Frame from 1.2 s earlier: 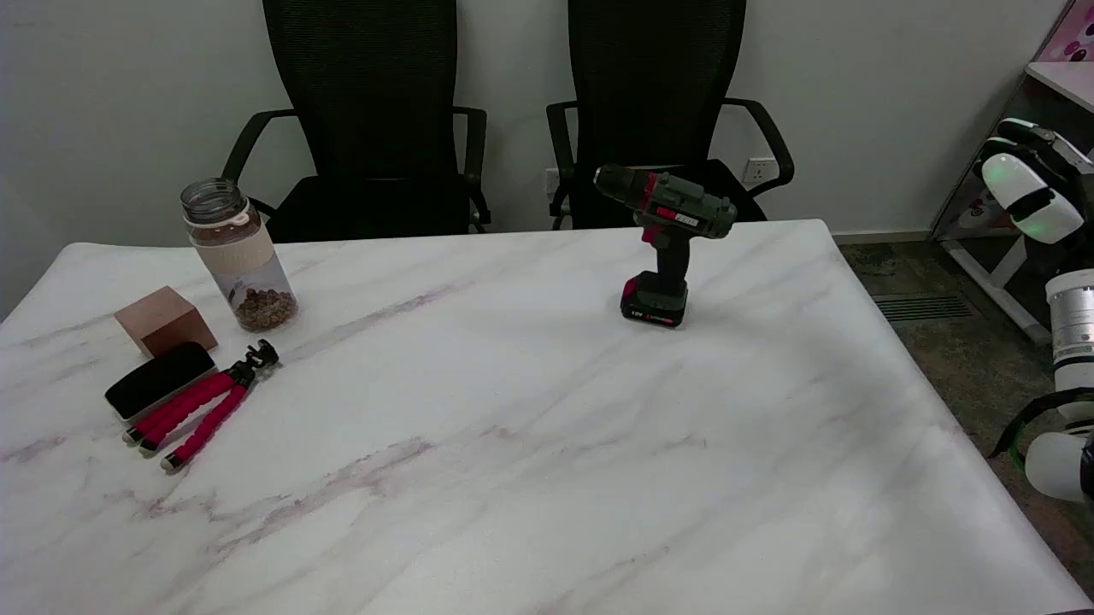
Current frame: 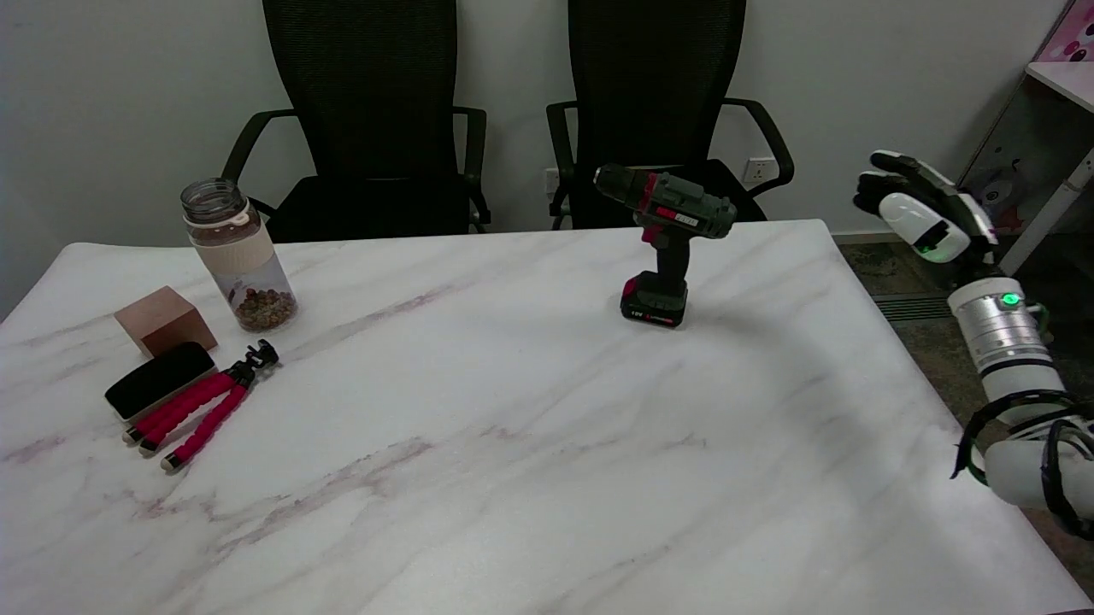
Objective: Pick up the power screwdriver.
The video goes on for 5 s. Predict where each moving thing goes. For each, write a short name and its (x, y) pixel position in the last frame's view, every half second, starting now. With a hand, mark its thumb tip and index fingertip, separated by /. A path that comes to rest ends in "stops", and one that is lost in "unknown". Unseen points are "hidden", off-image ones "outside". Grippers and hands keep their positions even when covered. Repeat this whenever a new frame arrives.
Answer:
green and red power screwdriver: (665, 239) (665, 239) (665, 239) (665, 239) (665, 239) (666, 240) (668, 244) (663, 230) (657, 215) (651, 197) (641, 164)
white and black robot hand: (885, 203)/(873, 157) (815, 229)/(794, 175) (759, 248)/(736, 192) (724, 258)/(709, 205) (689, 268)/(682, 219) (655, 256)/(647, 229) (641, 244)/(636, 232) (629, 222)/(629, 213) (617, 200)/(622, 193) (604, 176)/(615, 171) (591, 144)/(602, 139)

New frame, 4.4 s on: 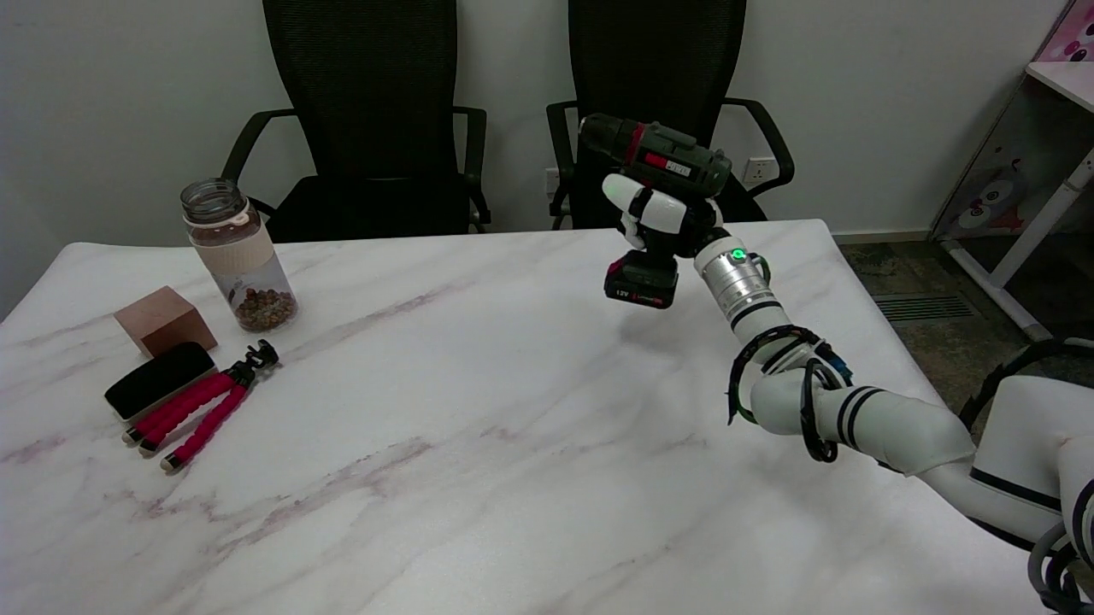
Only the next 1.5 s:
green and red power screwdriver: (653, 203) (643, 171) (632, 139) (624, 113)
white and black robot hand: (607, 183)/(617, 178) (593, 150)/(605, 145) (580, 118)/(593, 113) (569, 92)/(583, 87)

